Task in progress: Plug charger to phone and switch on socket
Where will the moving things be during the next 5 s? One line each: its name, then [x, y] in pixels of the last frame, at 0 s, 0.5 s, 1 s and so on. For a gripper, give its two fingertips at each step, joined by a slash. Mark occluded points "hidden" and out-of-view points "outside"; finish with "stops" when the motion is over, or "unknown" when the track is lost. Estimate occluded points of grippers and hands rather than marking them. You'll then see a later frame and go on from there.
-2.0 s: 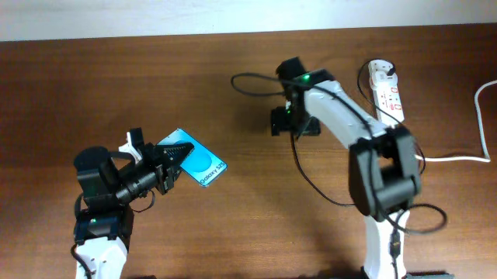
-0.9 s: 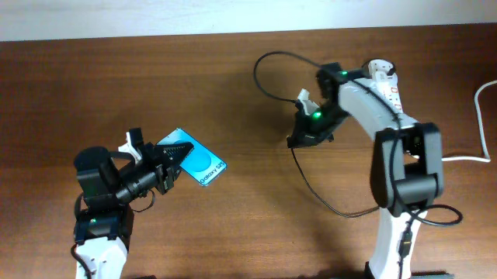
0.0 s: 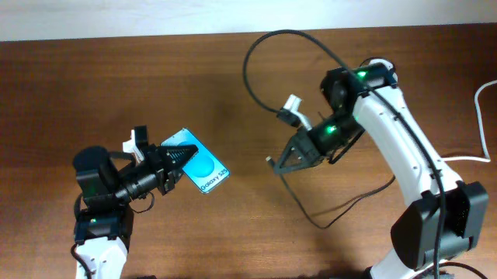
blue Galaxy phone: [195, 160] [194, 153] [193, 146] [193, 140] [195, 142] [196, 144] [197, 145] [198, 145] [197, 145] [195, 144] [192, 142]
black charger cable: [359, 186] [349, 189] [344, 192] [340, 194] [338, 194] [335, 195] [334, 195] [334, 195] [333, 195] stops
robot's left gripper: [195, 149]/[195, 148] [192, 137]/[192, 136] [190, 130]/[190, 129] [193, 128]/[193, 127] [199, 129]/[199, 128] [197, 129]/[197, 129] [198, 133]/[197, 132] [198, 133]/[198, 133] [198, 134]/[198, 133] [198, 134]/[198, 133] [193, 131]/[193, 131]
robot's right gripper: [276, 171]/[276, 171] [249, 191]/[249, 191] [244, 184]/[244, 184] [236, 181]/[237, 181] [232, 184]/[232, 184] [232, 184]/[232, 184] [232, 184]/[232, 184] [233, 186]/[233, 186] [232, 185]/[232, 185] [229, 186]/[229, 186] [224, 180]/[224, 180]

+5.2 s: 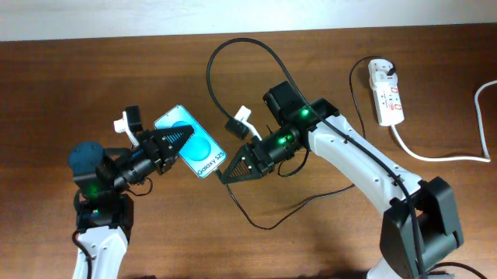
blue Galaxy phone: [190, 141] [199, 150] [205, 155] [201, 145] [215, 150] [226, 156] [234, 161] [238, 153] [242, 150] stops
black charger cable: [330, 194] [330, 194] [331, 193] [332, 192] [337, 193] [344, 197] [349, 202] stops
robot's left gripper: [192, 130]/[192, 130] [210, 146]/[210, 145] [210, 144]/[210, 143] [199, 133]/[199, 133] [221, 142]/[222, 142] [219, 140]/[220, 140] [235, 153]/[236, 152] [242, 145]/[243, 145] [246, 143]/[247, 142] [247, 145]/[248, 145] [241, 144]/[245, 144]
robot's right gripper: [222, 179]/[222, 179] [215, 170]/[221, 174] [243, 147]/[258, 154] [276, 143]/[303, 136] [281, 149]/[309, 140] [267, 153]/[287, 146] [283, 152]/[307, 146] [285, 157]/[309, 152] stops

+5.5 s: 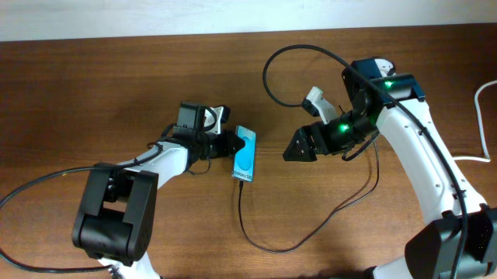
robot's left gripper: [241, 144]/[244, 144] [235, 146]/[240, 145] [228, 147]/[238, 146] [225, 149]/[240, 147] [203, 149]/[223, 147] [144, 196]/[174, 192] [130, 205]/[174, 199] stops
robot's right gripper: [286, 157]/[310, 151] [286, 157]/[310, 151] [286, 157]/[310, 151] [286, 157]/[310, 152] [303, 146]/[335, 136] [371, 157]/[422, 169] [401, 153]/[411, 159] [410, 141]/[410, 141] [418, 110]/[418, 110] [408, 91]/[408, 91] [404, 93]/[404, 93]

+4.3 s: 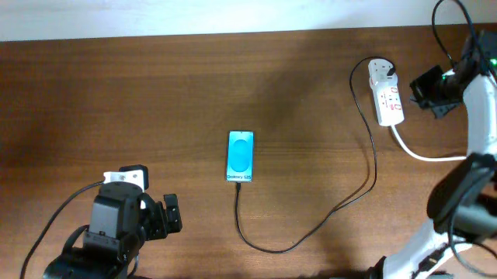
robot's right gripper: [412, 97]/[412, 97] [407, 90]/[407, 90] [396, 88]/[396, 88] [397, 86]/[397, 86] [395, 86]/[395, 86] [393, 88]/[393, 88] [384, 92]/[385, 92] [411, 88]/[412, 89] [460, 97]/[460, 98] [467, 159]/[472, 163] [447, 188]/outside

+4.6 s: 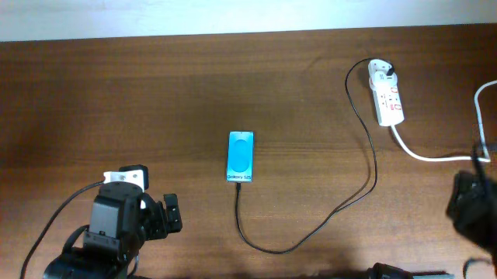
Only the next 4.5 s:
robot's left gripper: [130, 205]/[174, 199] [130, 205]/[174, 199] [130, 205]/[174, 199] [130, 205]/[174, 199] [130, 205]/[174, 199] [130, 205]/[174, 199] [122, 194]/[166, 185] [112, 176]/[155, 169] [118, 179]/[161, 175] [119, 179]/[162, 175]
robot's right gripper: [458, 172]/[487, 191] [441, 194]/outside [424, 242]/outside [360, 174]/[410, 160] [360, 163]/[403, 162] [363, 165]/[404, 168] stops

